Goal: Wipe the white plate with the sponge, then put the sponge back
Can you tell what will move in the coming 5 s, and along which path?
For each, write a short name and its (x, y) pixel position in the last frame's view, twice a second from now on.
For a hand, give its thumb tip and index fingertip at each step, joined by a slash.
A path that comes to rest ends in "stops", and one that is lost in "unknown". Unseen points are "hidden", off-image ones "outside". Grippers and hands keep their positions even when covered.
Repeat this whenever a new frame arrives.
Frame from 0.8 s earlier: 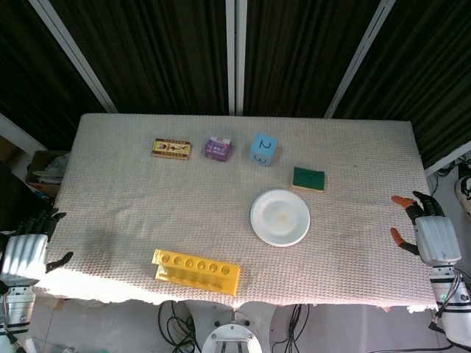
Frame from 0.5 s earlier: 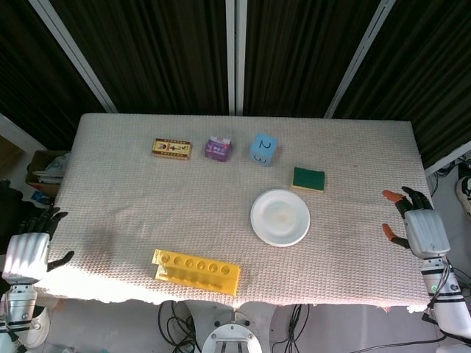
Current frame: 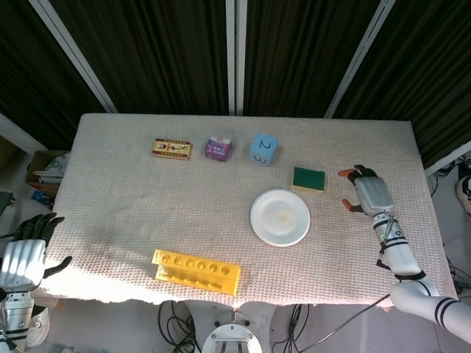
green and yellow sponge: (308, 179) (308, 179) (306, 179) (307, 180) (303, 201) (297, 218) (283, 219) (281, 218) (291, 217) (269, 219) (295, 213)
right robot hand: (344, 200)/(339, 174) (321, 194)/(316, 171) (314, 191)/(310, 172) (316, 183)/(311, 170) (310, 201)/(303, 189) (303, 217)/(293, 205) (289, 218)/(278, 207) (288, 218)/(277, 206) (297, 218)/(284, 207) (273, 219)/(258, 206) (301, 213)/(291, 201)

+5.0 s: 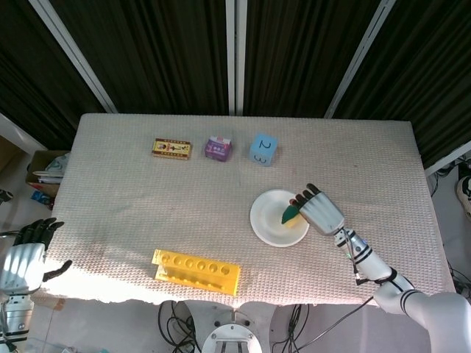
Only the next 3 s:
green and yellow sponge: (295, 213) (277, 215) (282, 203) (304, 178) (300, 171) stops
right robot hand: (301, 213)/(291, 201) (282, 215)/(270, 202) (289, 203)/(278, 190) (312, 181)/(307, 165) (309, 181)/(306, 153) (319, 189)/(321, 149) (384, 232)/(388, 192)

